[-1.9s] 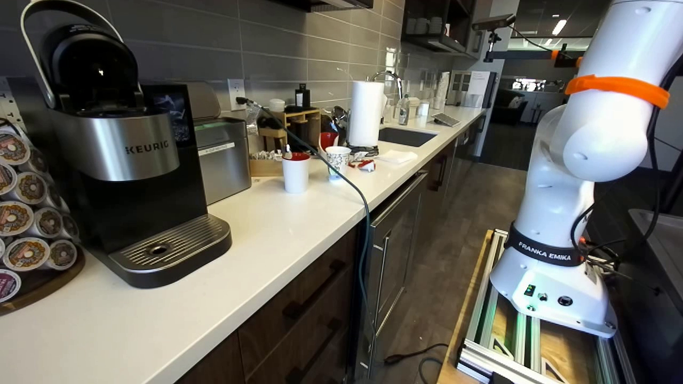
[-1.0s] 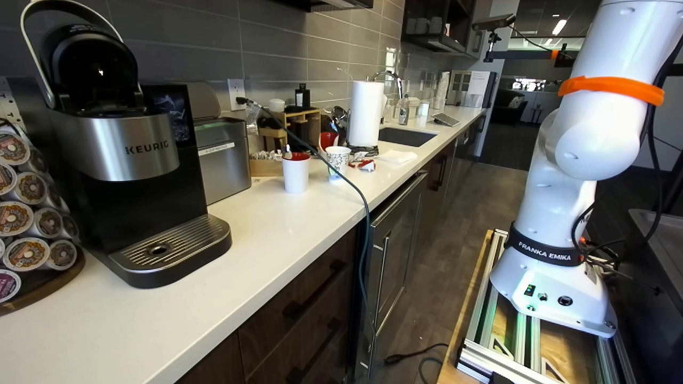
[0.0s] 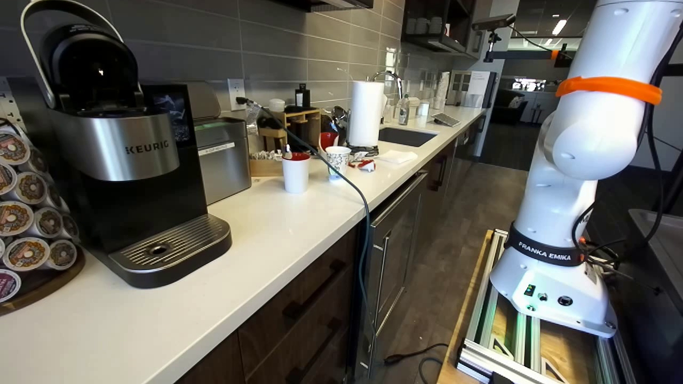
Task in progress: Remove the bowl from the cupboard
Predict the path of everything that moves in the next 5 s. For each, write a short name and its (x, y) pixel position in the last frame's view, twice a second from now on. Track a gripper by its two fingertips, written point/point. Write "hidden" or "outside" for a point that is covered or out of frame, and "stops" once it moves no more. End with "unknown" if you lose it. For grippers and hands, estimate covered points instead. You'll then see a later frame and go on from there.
patterned paper bowl: hidden hidden hidden hidden (309, 1) (308, 4) (301, 50) (296, 92) (292, 128) (283, 142) (273, 166)
gripper: outside outside outside outside (329, 2)/(329, 3) outside/(327, 0) (319, 49)/(319, 49) (323, 107)/(324, 108) (314, 130)/(315, 131) (308, 135)/(309, 136) (297, 174)/(298, 175)

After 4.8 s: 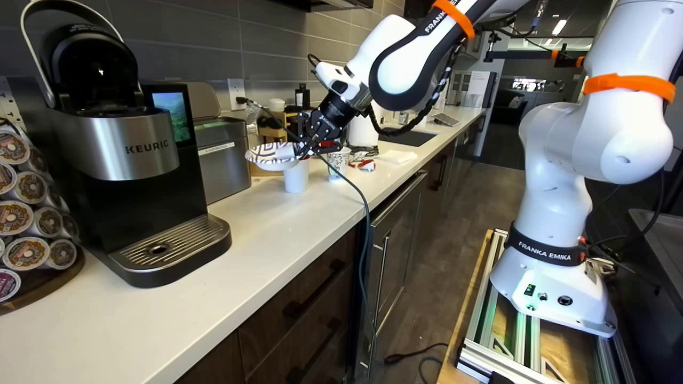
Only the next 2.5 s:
patterned paper bowl: (274, 156) (271, 179) (270, 181) (271, 189) (272, 197) (273, 203)
gripper: (298, 157)/(299, 158) (293, 180)/(294, 181) (292, 183)/(293, 183) (294, 188)/(295, 188) (295, 193)/(296, 193) (292, 201)/(297, 203)

